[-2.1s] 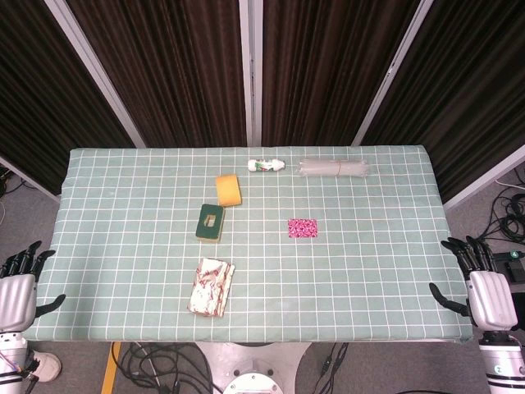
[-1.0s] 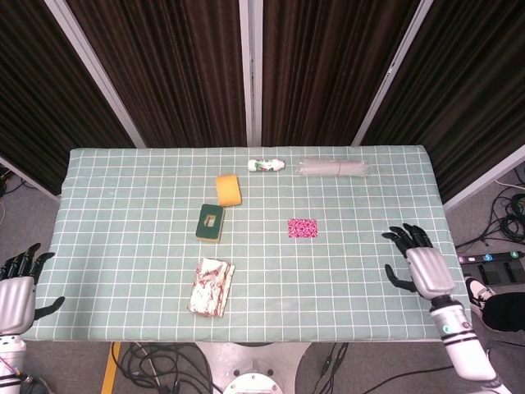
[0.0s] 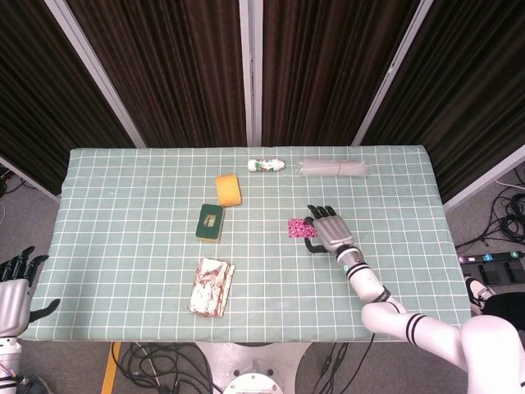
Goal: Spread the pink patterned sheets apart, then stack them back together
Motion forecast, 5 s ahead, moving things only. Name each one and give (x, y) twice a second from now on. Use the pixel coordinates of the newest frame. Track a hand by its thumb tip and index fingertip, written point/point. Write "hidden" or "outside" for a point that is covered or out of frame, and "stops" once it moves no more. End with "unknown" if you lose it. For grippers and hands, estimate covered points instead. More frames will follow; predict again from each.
pink patterned sheet: (303, 228) (303, 228) (304, 236) (311, 256) stops
pink patterned sheet: (303, 228) (303, 228) (304, 233) (304, 237) (304, 237) (310, 238) (327, 242) (342, 245) stops
right robot hand: (306, 239)/(306, 222) (302, 234)/(300, 220) (304, 242)/(300, 228) (317, 266)/(313, 250) (311, 254)/(307, 239) (306, 251)/(304, 237) (327, 255)/(324, 240) (339, 254)/(339, 235) (331, 244)/(336, 214) (318, 240)/(308, 213) (310, 240)/(302, 217)

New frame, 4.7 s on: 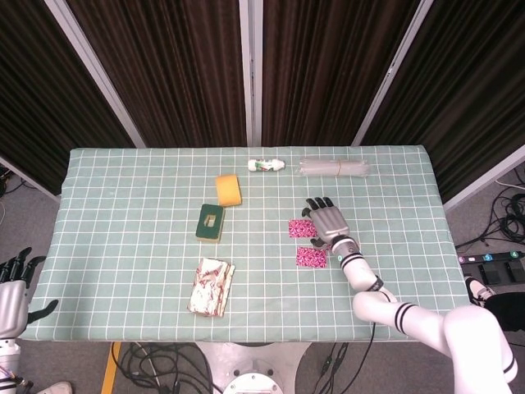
pink patterned sheet: (303, 228) (303, 228) (303, 228) (303, 228) (303, 227) (313, 238) (316, 252) (313, 255) stops
right robot hand: (312, 240)/(303, 215) (309, 240)/(302, 218) (308, 239)/(302, 218) (308, 239)/(301, 218) (308, 237)/(302, 218) (317, 249)/(314, 229) (320, 263)/(319, 242) (317, 266)/(315, 245) (313, 267)/(310, 246) (315, 268)/(313, 246) (325, 266)/(323, 241)

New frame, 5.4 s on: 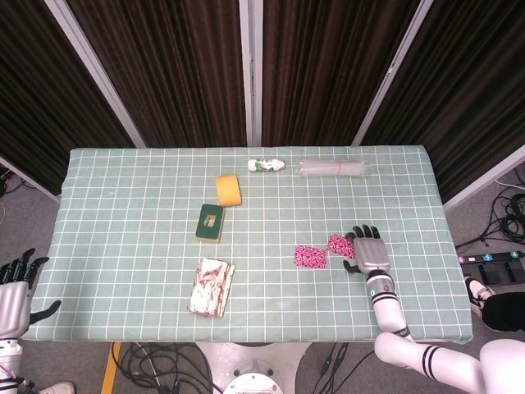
pink patterned sheet: (343, 245) (343, 245) (343, 245) (343, 245) (342, 247) (331, 248) (318, 251) (309, 256) stops
right robot hand: (345, 262)/(346, 237) (342, 259)/(344, 235) (340, 257)/(342, 234) (340, 256)/(343, 235) (340, 257)/(343, 235) (331, 258)/(331, 237) (319, 261)/(317, 239) (310, 265)/(307, 245) (311, 267)/(308, 245) (314, 265)/(311, 241) (336, 255)/(335, 225)

